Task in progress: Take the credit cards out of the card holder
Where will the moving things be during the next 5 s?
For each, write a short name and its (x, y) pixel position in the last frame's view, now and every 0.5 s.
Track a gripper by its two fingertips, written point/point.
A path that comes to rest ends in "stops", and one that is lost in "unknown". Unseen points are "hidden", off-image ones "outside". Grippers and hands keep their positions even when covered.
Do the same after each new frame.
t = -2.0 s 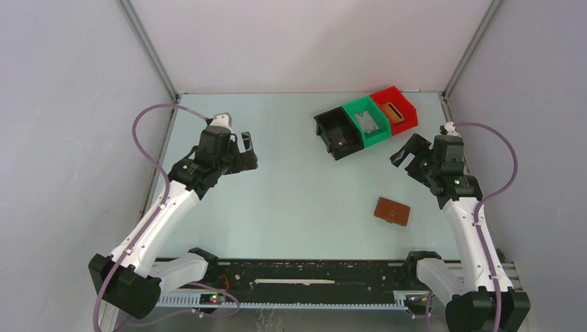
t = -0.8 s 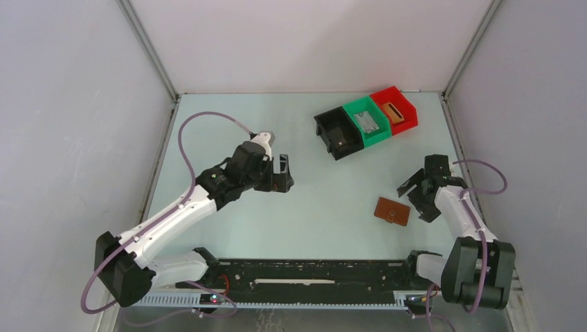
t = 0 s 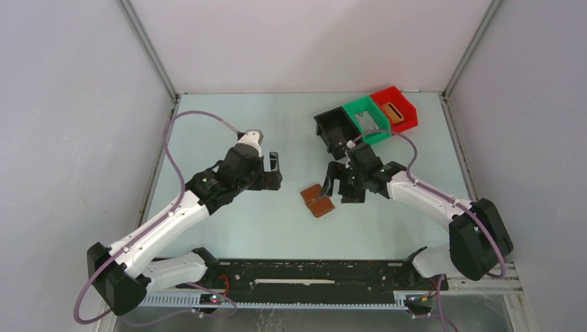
brown leather card holder: (317, 200) (317, 200) (314, 200) (308, 197) (306, 196) (306, 196) (307, 196) (308, 196) (305, 197) (299, 205) (291, 206)
robot's left gripper: (254, 175)/(280, 176) (255, 181)/(280, 177) (262, 183)/(284, 179) (275, 185)/(290, 182) (295, 192)/(306, 190) (301, 193)/(310, 193) (301, 195)/(305, 195) (300, 192)/(300, 192) (290, 188)/(290, 188) (296, 186)/(296, 186) (265, 211)/(265, 211)
robot's right gripper: (321, 196)/(341, 201) (323, 200)/(342, 202) (321, 204)/(330, 205) (317, 204)/(317, 204) (316, 204)/(316, 204) (316, 205)/(316, 205) (316, 205)/(316, 205) (316, 202)/(316, 202) (320, 203)/(321, 204) (331, 193)/(340, 196) (322, 203)/(327, 205)

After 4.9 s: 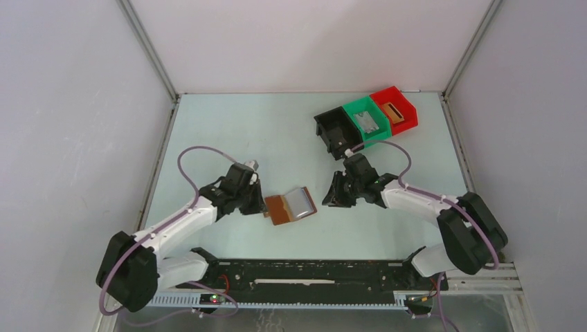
brown leather card holder: (291, 205) (293, 206) (296, 207) (298, 207) (299, 207) (300, 207) (302, 208) (303, 208) (302, 208) stops
silver credit card: (300, 202) (304, 204) (306, 206) stops
robot's left gripper: (267, 209)/(267, 209) (268, 207)/(268, 207) (269, 202)/(269, 202) (262, 193)/(272, 192) (259, 183)/(268, 180) (270, 186)/(277, 183) (285, 192)/(289, 191) (307, 196)/(308, 196) (300, 208)/(301, 208) (297, 207)/(300, 206) (295, 207)/(299, 206)
robot's right gripper: (323, 203)/(328, 204) (308, 200)/(313, 202) (303, 201)/(307, 202) (290, 201)/(294, 202) (282, 201)/(286, 202) (289, 199)/(293, 200) (311, 199)/(311, 199) (314, 199)/(314, 199) (316, 201)/(317, 201) (314, 203)/(315, 204) (306, 204)/(308, 205)

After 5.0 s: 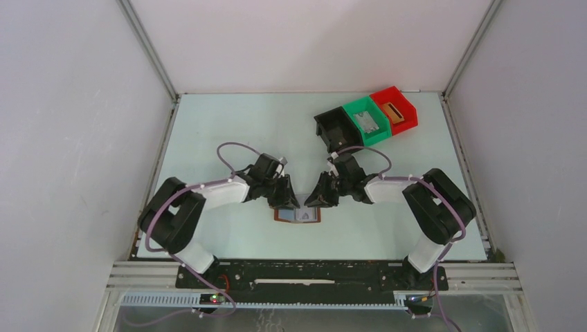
silver credit card: (307, 207) (307, 207) (305, 207) (303, 207) (301, 207) (300, 207) (298, 207) (293, 207) (289, 207) (286, 207) (284, 207)
robot's left gripper: (294, 207)/(299, 206) (286, 207)/(289, 206) (289, 211)/(291, 210) (289, 210)/(291, 210) (285, 210)/(287, 210) (278, 211)/(279, 211) (285, 209)/(286, 209) (287, 208)/(289, 207) (270, 205)/(272, 204) (259, 202)/(263, 200) (276, 201)/(281, 200)
robot's right gripper: (306, 203)/(308, 205) (308, 204)/(310, 205) (309, 205)/(312, 206) (308, 205)/(311, 207) (305, 205)/(308, 207) (307, 205)/(310, 207) (303, 206)/(307, 208) (296, 202)/(299, 204) (284, 202)/(287, 204) (277, 200)/(281, 203) (294, 197)/(297, 199)

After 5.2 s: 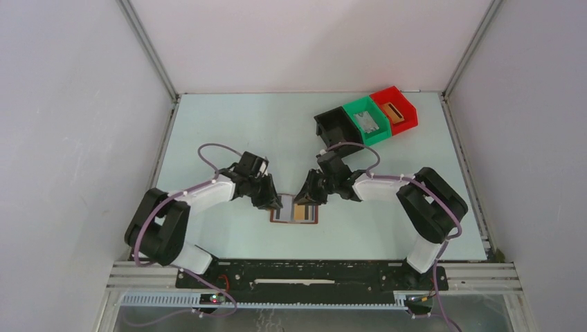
silver credit card: (283, 207) (283, 207) (283, 207) (284, 208) (285, 208) (287, 208) (288, 208) (289, 208) (290, 208) (292, 208) (297, 207)

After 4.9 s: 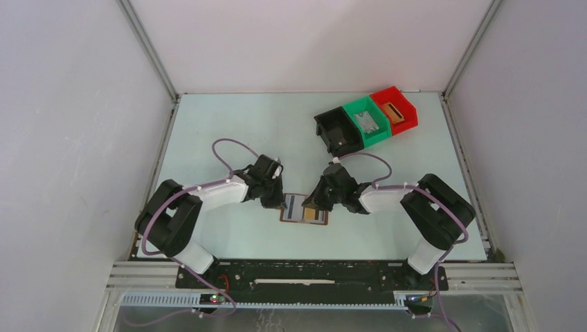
silver credit card: (295, 207) (305, 207) (313, 207) (312, 208) (313, 204) (316, 192) (321, 182) (329, 172) hidden hidden hidden
robot's left gripper: (286, 207)/(286, 207) (286, 207)/(286, 207) (282, 205)/(284, 205) (290, 203)/(295, 203) (294, 206)/(298, 205) (280, 194)/(284, 193) (275, 198)/(279, 197) (269, 196)/(273, 195) stops
robot's right gripper: (304, 204)/(304, 204) (312, 204)/(312, 204) (321, 200)/(321, 200) (318, 201)/(318, 201) (318, 200)/(318, 200) (321, 190)/(321, 190) (318, 190)/(318, 190) (353, 137)/(353, 137) (360, 102)/(360, 102) (364, 100)/(364, 100) (367, 116)/(369, 114)

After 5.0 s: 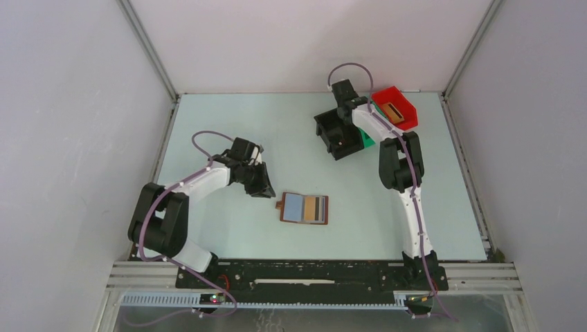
robot's left gripper: (271, 195)/(274, 195) (270, 191)/(274, 190) (285, 197)/(292, 196) (299, 209)/(307, 207) (301, 213)/(307, 210) (301, 213)/(306, 211) (302, 213)/(306, 211) (301, 212)/(305, 210) (302, 212)/(304, 211) stops
robot's right gripper: (366, 117)/(369, 114) (365, 109)/(373, 106) (332, 177)/(345, 177) (318, 198)/(324, 201) (315, 204)/(319, 206) (317, 207)/(322, 209) (317, 205)/(321, 207) (316, 207)/(320, 209) (312, 206)/(317, 208) stops

